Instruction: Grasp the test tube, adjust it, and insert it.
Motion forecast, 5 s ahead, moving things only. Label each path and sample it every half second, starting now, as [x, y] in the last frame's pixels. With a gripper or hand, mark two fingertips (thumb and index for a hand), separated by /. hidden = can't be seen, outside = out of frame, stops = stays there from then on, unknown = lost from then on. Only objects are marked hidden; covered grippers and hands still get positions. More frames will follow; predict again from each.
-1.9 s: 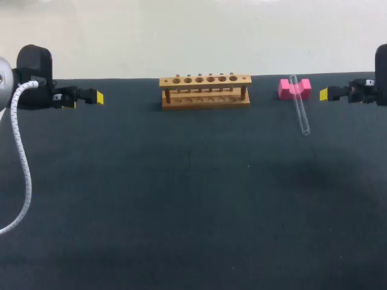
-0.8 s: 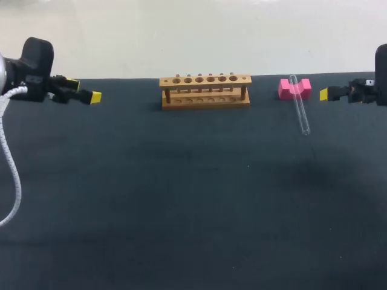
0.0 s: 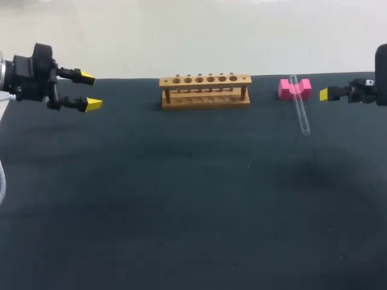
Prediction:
robot's left gripper: [94, 82]/[100, 105] [108, 79]/[111, 101] [113, 77]/[118, 97] stops
robot's right gripper: [321, 98]/[348, 100] [321, 98]/[348, 100] [321, 98]/[348, 100] [321, 98]/[348, 100] [321, 98]/[348, 100] [321, 98]/[348, 100] [313, 97]/[340, 94] [295, 94]/[324, 90] [283, 94]/[315, 92] [282, 94]/[317, 92] [278, 86]/[312, 89]

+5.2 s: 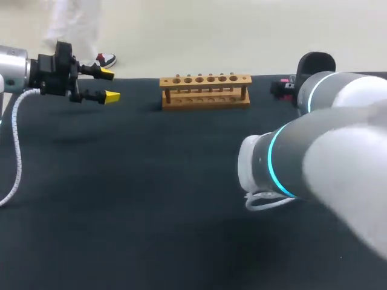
clear glass test tube: [299, 105] [299, 105] [299, 105] [299, 105] [299, 105] [299, 105] [299, 105] [301, 105] [302, 103] [302, 100] [301, 93]
robot's right gripper: [277, 88]/[311, 92] [281, 92]/[315, 95] [287, 98]/[321, 99] [284, 100]/[316, 99] [282, 104]/[312, 102] [283, 104]/[312, 103] [286, 104]/[310, 103] [293, 104]/[304, 103] [293, 105]/[300, 105] [294, 99]/[302, 99] [294, 90]/[301, 90]

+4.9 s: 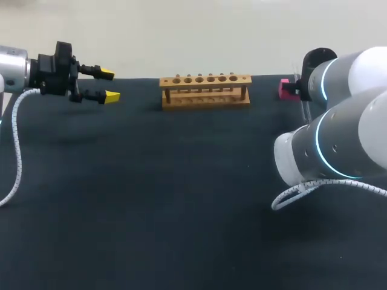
clear glass test tube: [302, 94] [299, 88] [298, 88] [270, 88] [242, 89] [225, 92] [221, 93] [221, 94] [220, 98] [220, 101] [220, 101]
robot's right gripper: [294, 92]/[302, 92] [292, 87]/[299, 88] [291, 87]/[299, 87] [264, 84]/[272, 85] [238, 87]/[245, 88] [218, 90]/[225, 91] [217, 91]/[224, 92] [216, 94]/[223, 95] [215, 97]/[222, 98] [215, 99]/[222, 100] [215, 100]/[222, 101]

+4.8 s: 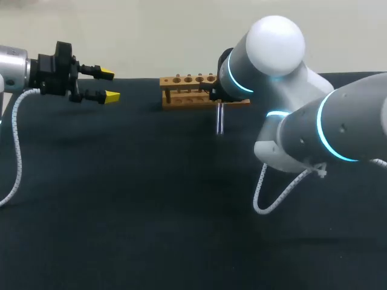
clear glass test tube: [221, 101] [220, 101] [223, 98] [226, 95] [229, 92] [229, 95] [230, 97] [231, 97] [231, 96] [231, 98] [227, 100]
human hand: outside outside outside outside outside outside outside [316, 70]/[298, 58] [286, 81]/[267, 71] [366, 98]/[351, 92] outside
robot's right gripper: [215, 100]/[222, 101] [214, 100]/[222, 101] [216, 96]/[223, 98] [220, 89]/[228, 90] [226, 87]/[234, 89] [228, 86]/[236, 88] [228, 86]/[237, 89] [228, 87]/[237, 89] [229, 87]/[237, 90] [228, 87]/[237, 89] [222, 92]/[230, 92]

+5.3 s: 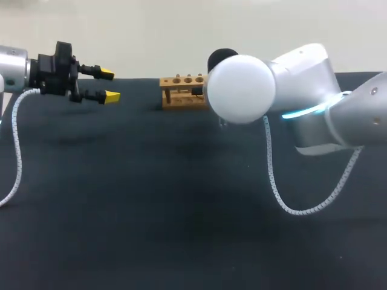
clear glass test tube: [221, 99] [220, 97] [219, 99] [218, 101] [219, 103] [220, 103] [223, 100] [226, 96] [230, 94] stops
human hand: outside outside outside outside outside outside outside outside outside [293, 52]/[274, 39] [269, 67]/[250, 56]
robot's right gripper: [216, 92]/[224, 92] [214, 93]/[222, 93] [214, 95]/[222, 95] [214, 98]/[222, 97] [215, 101]/[222, 101] [215, 100]/[222, 100] [218, 94]/[226, 95] [225, 83]/[233, 84] [229, 80]/[237, 82] stops

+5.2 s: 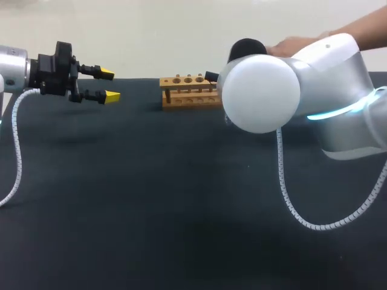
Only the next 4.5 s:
clear glass test tube: [233, 94] [232, 94] [227, 94] [224, 96] [221, 97] [219, 100] [219, 103] [219, 104] [219, 103] [220, 96]
robot's right gripper: [231, 81]/[239, 83] [229, 82]/[237, 84] [222, 83]/[230, 83] [215, 91]/[223, 90] [214, 94]/[222, 93] [213, 93]/[220, 92] [213, 99]/[220, 98] [214, 101]/[222, 100] [214, 99]/[222, 99] [216, 92]/[224, 93]

